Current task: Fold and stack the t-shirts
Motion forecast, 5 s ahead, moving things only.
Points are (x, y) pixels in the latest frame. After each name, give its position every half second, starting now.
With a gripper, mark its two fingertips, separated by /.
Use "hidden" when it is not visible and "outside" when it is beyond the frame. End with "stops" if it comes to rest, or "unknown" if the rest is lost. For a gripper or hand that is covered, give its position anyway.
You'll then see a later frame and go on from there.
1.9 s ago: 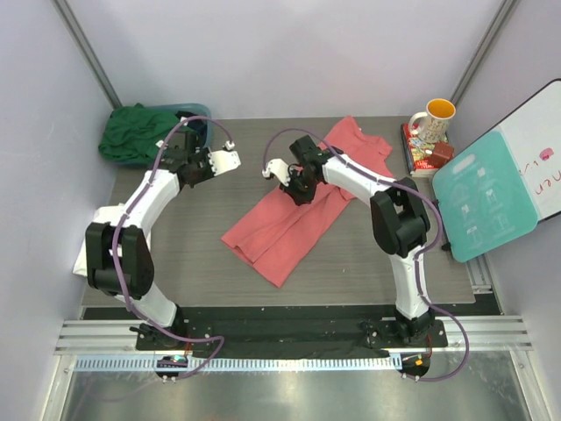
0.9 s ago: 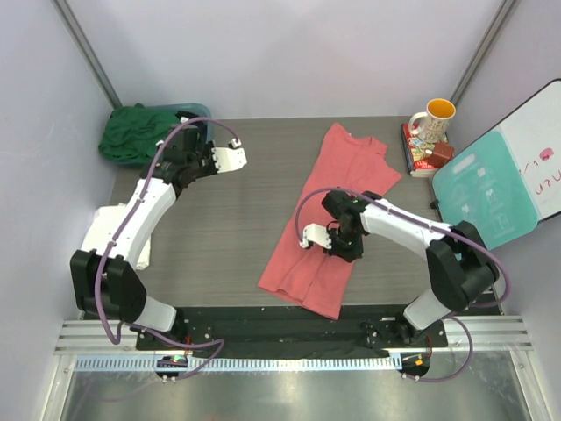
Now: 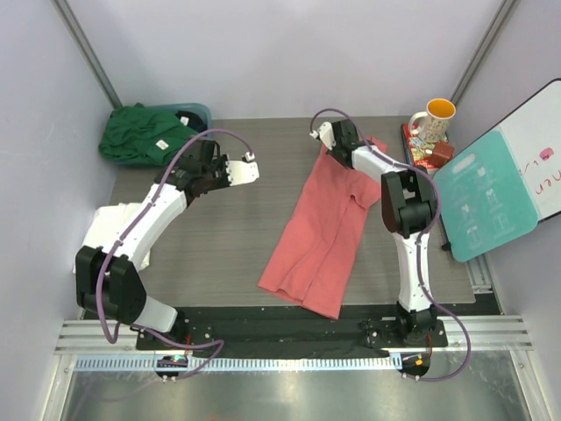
coral red t-shirt: (328, 220) (324, 219) (315, 213) stops
robot's left gripper: (218, 174)/(218, 174) (227, 166)/(227, 166) (238, 165)/(238, 165) (234, 154)/(239, 165) (238, 143)/(244, 165) (257, 186)/(254, 210) (269, 241)/(255, 261) (273, 235)/(261, 260) (260, 221)/(254, 248) (260, 215)/(254, 242) (259, 213)/(255, 239)
robot's right gripper: (351, 159)/(351, 159) (336, 153)/(336, 153) (305, 148)/(305, 148) (288, 151)/(295, 140) (335, 143)/(349, 125) (349, 194)/(353, 167) (363, 268)/(353, 242) (340, 265)/(334, 242) (329, 288)/(317, 267) (320, 295)/(308, 278) (318, 297)/(306, 282)

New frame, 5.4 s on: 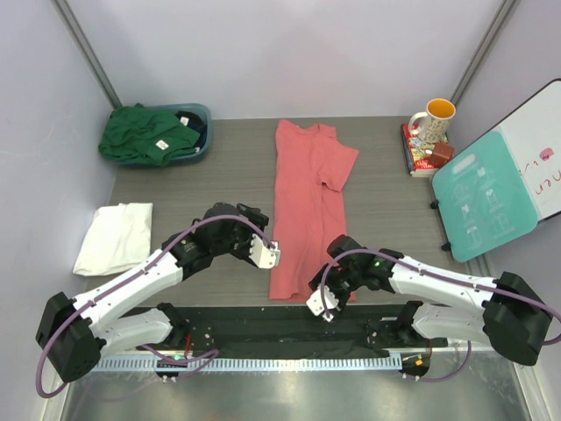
robot's left gripper: (260, 211)/(255, 238) (260, 211)/(255, 238) (262, 213)/(256, 240) (263, 211)/(258, 238) (266, 209)/(260, 236) (274, 230)/(274, 230) (292, 239)/(292, 239) (295, 256)/(295, 256) (289, 260)/(289, 260) stops
robot's right gripper: (322, 301)/(311, 286) (318, 297)/(312, 289) (314, 284)/(314, 284) (326, 291)/(326, 291) (336, 303)/(332, 299) (312, 282)/(312, 282) (310, 274)/(310, 274) (320, 281)/(320, 281) (325, 285)/(325, 285) (329, 284)/(329, 284) (335, 285)/(335, 285)

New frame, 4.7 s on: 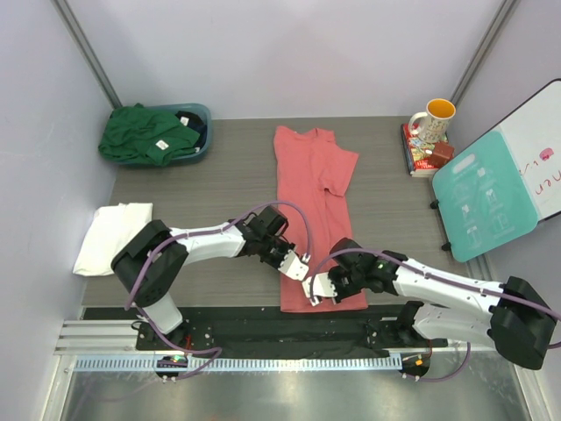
robot's left gripper: (289, 260)/(289, 260) (291, 255)/(289, 259) (286, 243)/(275, 265) (298, 266)/(280, 282) (292, 279)/(273, 291) (292, 284)/(275, 295) (291, 286)/(288, 289) (277, 281)/(277, 281) (277, 275)/(275, 277) (279, 267)/(268, 285) (281, 278)/(268, 296)
robot's right gripper: (334, 287)/(334, 287) (332, 277)/(331, 270) (357, 290)/(352, 268) (368, 303)/(355, 282) (369, 316)/(354, 297) (362, 312)/(349, 294) (357, 305)/(349, 293) (355, 304)/(349, 293) (353, 301)/(348, 291) (333, 268)/(331, 262) (333, 265)/(333, 265)

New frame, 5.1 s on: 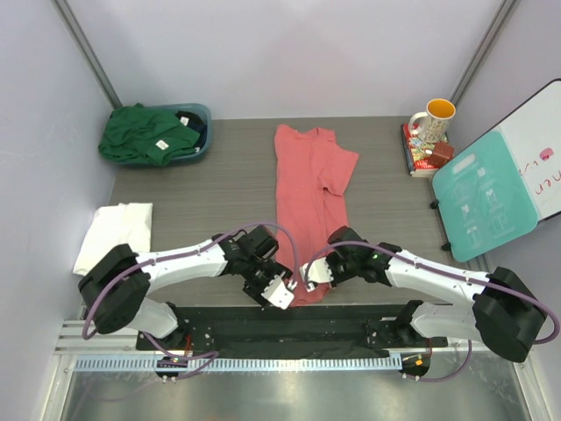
coral red t-shirt: (313, 213) (313, 212) (313, 210) (313, 208) (313, 194) (313, 185) (313, 182) (313, 178) stops
robot's left gripper: (281, 281)/(269, 298) (290, 289)/(280, 302) (289, 294)/(285, 300) (289, 288)/(289, 288) (292, 249)/(292, 249) (282, 212)/(282, 212) (280, 197)/(280, 197) (283, 173)/(283, 173) (279, 157)/(280, 184) (274, 169)/(272, 196) (287, 213)/(281, 235)
robot's right gripper: (334, 265)/(334, 265) (336, 263)/(336, 263) (338, 259)/(338, 259) (340, 258)/(340, 258) (340, 234)/(340, 234) (347, 209)/(347, 209) (342, 186)/(342, 186) (341, 169)/(341, 169) (340, 168)/(351, 146) (344, 202)/(351, 179) (338, 231)/(341, 209)

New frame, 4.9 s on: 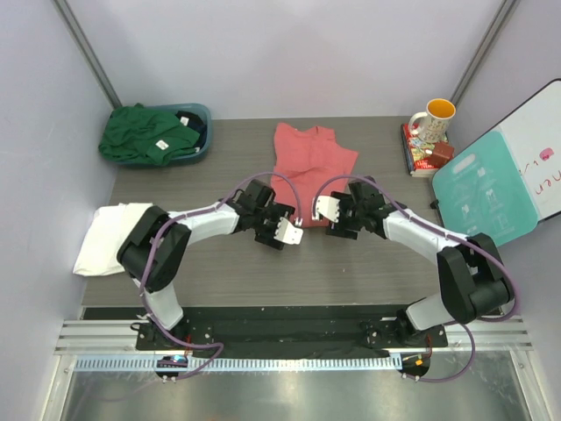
coral red t-shirt: (313, 176) (313, 176) (313, 177) (312, 191) (307, 215) (304, 227) (304, 229) (303, 225) (303, 225) (303, 225) (302, 221)
robot's left gripper: (285, 216)/(278, 238) (289, 208)/(284, 229) (284, 219)/(284, 219) (278, 220)/(278, 221) (269, 228)/(269, 230) (269, 235)/(268, 237) (270, 215)/(267, 223) (266, 188)/(263, 204) (270, 194)/(270, 194) (287, 211)/(287, 211) (288, 217)/(288, 217)
robot's right gripper: (339, 230)/(342, 207) (335, 232)/(338, 210) (335, 218)/(335, 218) (338, 222)/(338, 222) (338, 226)/(338, 226) (331, 218)/(331, 218) (331, 213)/(331, 213) (332, 214)/(337, 191) (334, 189)/(351, 169) (343, 227)/(357, 213) (348, 207)/(362, 188)

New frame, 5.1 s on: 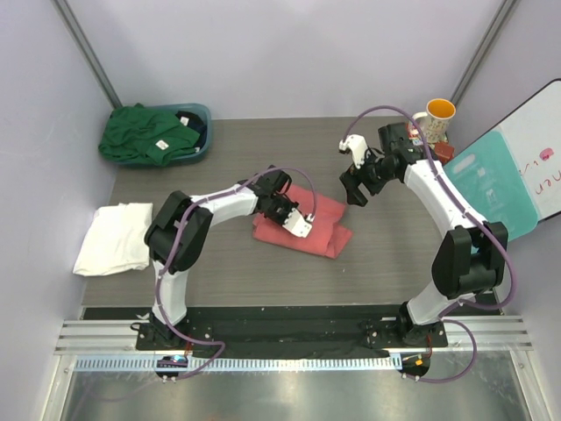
coral red t-shirt: (302, 220) (298, 217) (298, 217) (298, 217) (298, 217) (300, 219) (298, 220) (278, 214) (231, 203) (195, 210) (160, 208)
robot's left gripper: (287, 214)/(287, 214) (285, 182)/(285, 202) (247, 174)/(260, 189) (256, 196)/(267, 200) (264, 201)/(273, 201) (275, 211)/(284, 208) (278, 221)/(278, 220) (257, 204)/(257, 204) (212, 200)/(213, 200) (164, 206)/(165, 206) (136, 204)/(138, 204)
robot's right gripper: (348, 202)/(362, 183) (342, 205)/(356, 188) (336, 183)/(352, 167) (309, 203)/(317, 185) (322, 225)/(328, 207) (322, 227)/(329, 210) (322, 225)/(329, 208) (325, 218)/(332, 199) (335, 195)/(344, 173) (343, 192)/(352, 169) (344, 193)/(353, 169)

